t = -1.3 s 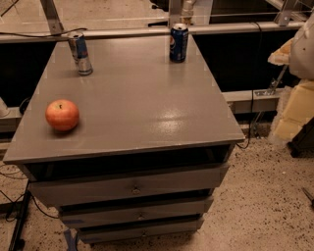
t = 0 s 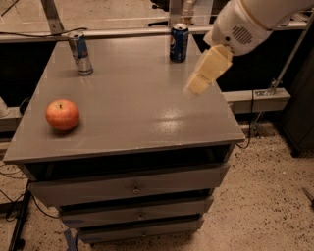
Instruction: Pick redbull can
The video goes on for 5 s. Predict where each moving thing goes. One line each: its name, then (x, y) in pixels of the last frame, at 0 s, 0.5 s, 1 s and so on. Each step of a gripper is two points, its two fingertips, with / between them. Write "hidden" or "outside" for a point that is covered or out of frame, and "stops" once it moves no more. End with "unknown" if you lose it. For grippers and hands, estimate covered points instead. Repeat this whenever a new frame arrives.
blue and silver Red Bull can: (80, 53) (80, 53) (80, 53) (80, 53) (80, 53) (80, 53) (80, 53) (80, 53) (78, 46) (74, 36) (70, 25)
robot gripper: (189, 93)/(206, 39) (166, 77)/(196, 27) (158, 71)/(193, 24) (135, 64)/(169, 24) (101, 57)/(134, 26) (83, 57)/(113, 30) (71, 56)/(95, 33) (62, 54)/(80, 36) (57, 46)/(72, 31) (55, 33)/(68, 21) (53, 21)/(64, 12)

